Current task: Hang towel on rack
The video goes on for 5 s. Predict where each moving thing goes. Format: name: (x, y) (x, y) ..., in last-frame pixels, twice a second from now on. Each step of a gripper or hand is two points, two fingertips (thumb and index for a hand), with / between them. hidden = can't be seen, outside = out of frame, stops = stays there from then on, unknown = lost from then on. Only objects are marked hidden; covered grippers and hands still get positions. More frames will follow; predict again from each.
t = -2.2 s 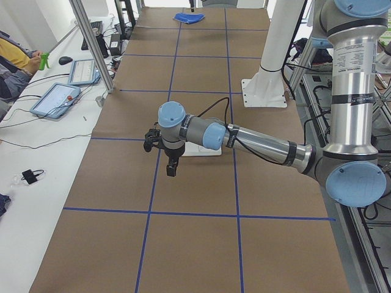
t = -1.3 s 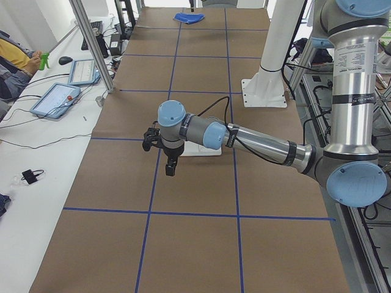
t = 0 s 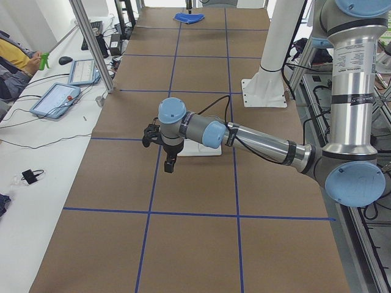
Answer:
blue towel: (189, 18) (189, 18) (189, 18) (189, 18) (189, 18) (189, 18) (189, 18) (189, 18) (186, 19) (183, 20) (178, 25)
robot's left gripper: (171, 170)/(177, 152) (171, 169)/(177, 151) (171, 169)/(177, 151) (171, 169)/(178, 151) (172, 168)/(178, 150) (172, 167)/(178, 148) (172, 166)/(178, 148) (172, 167)/(179, 148) (172, 167)/(179, 148) (173, 160)/(176, 141) (168, 134)/(167, 116)
robot's right gripper: (191, 16)/(189, 12) (191, 16)/(189, 12) (191, 16)/(188, 12) (192, 18)/(190, 14) (191, 17)/(190, 13) (199, 19)/(199, 15) (204, 20)/(204, 16) (203, 20)/(203, 17) (200, 18)/(200, 18) (189, 15)/(189, 15) (176, 16)/(176, 16)

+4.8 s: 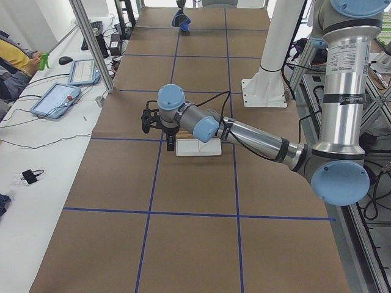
blue towel: (181, 21) (173, 29) (165, 37) (159, 43) (157, 46) (158, 48) (159, 49) (160, 49) (161, 49) (163, 53) (168, 69)
person's hand: (41, 56)/(43, 53) (41, 56)/(43, 53) (39, 55)/(41, 53) (32, 52)/(34, 52) outside outside outside outside outside (40, 56)/(43, 54) (40, 56)/(43, 54)
robot's left gripper: (170, 147)/(171, 128) (166, 115)/(163, 98) (171, 90)/(163, 75) (175, 79)/(163, 68) (175, 73)/(160, 65) (175, 71)/(160, 65) (177, 70)/(163, 64) (178, 69)/(164, 62) (176, 66)/(166, 62) (173, 64)/(169, 63) (171, 64)/(171, 64)
robot's right gripper: (182, 15)/(182, 15) (170, 20)/(170, 20) (163, 27)/(163, 27) (157, 34)/(157, 34) (153, 36)/(154, 37) (156, 39)/(156, 39) (157, 38)/(157, 38) (158, 37)/(158, 37) (160, 36)/(160, 36) (159, 36)/(159, 36) (160, 33)/(164, 35)

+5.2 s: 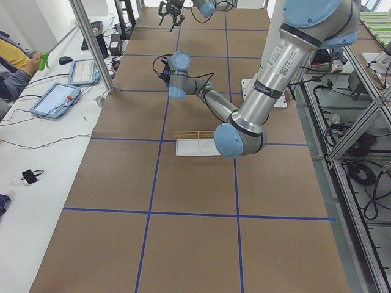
blue towel: (170, 76) (172, 81) (173, 94) (176, 107) (182, 116) (193, 121) (193, 125) (192, 128) (193, 131) (193, 134) (193, 137)
person's hand: (40, 56)/(43, 54) (40, 56)/(43, 54) (40, 56)/(43, 54) (40, 56)/(43, 54) (37, 54)/(40, 53) (31, 50)/(34, 52) outside outside (38, 53)/(41, 54) stops
robot's left gripper: (170, 67)/(170, 67) (172, 73)/(172, 73) (170, 86)/(170, 85) (170, 96)/(170, 96) (179, 97)/(179, 96) (190, 108)/(191, 108) (191, 119)/(191, 119) (190, 124)/(190, 124) (192, 128)/(192, 128) (193, 133)/(193, 133) (195, 141)/(192, 134)

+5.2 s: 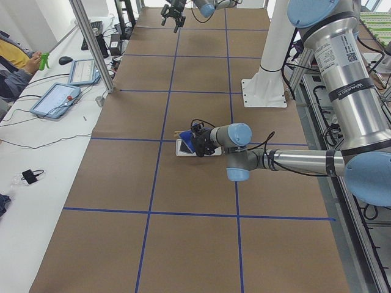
robot's left gripper: (197, 147)/(191, 134) (196, 152)/(190, 135) (180, 161)/(180, 142) (166, 168)/(171, 152) (165, 176)/(171, 160) (179, 193)/(185, 175) (183, 202)/(189, 183) (181, 201)/(188, 183) (175, 202)/(184, 183) (173, 192)/(180, 173) (173, 189)/(180, 170)
robot's right gripper: (163, 27)/(174, 34) (163, 26)/(173, 32) (165, 25)/(172, 27) (176, 26)/(179, 22) (186, 23)/(186, 18) (191, 18)/(189, 13) (192, 16)/(190, 11) (191, 15)/(188, 10) (190, 13)/(187, 8) stops

